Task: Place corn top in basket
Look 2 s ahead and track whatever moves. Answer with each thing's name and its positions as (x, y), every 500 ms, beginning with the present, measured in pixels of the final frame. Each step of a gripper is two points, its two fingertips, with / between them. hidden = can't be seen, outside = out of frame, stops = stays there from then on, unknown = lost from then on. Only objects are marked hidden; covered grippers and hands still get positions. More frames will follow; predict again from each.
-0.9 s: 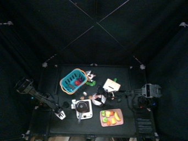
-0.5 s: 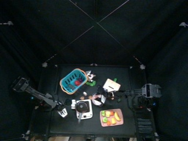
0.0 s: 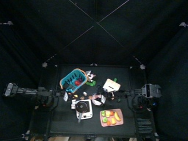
yellow corn top: (76, 96) (73, 81) (72, 80) hidden hidden
robot's left gripper: (76, 95)/(77, 99) (74, 80)/(77, 83) (72, 79)/(76, 82) stops

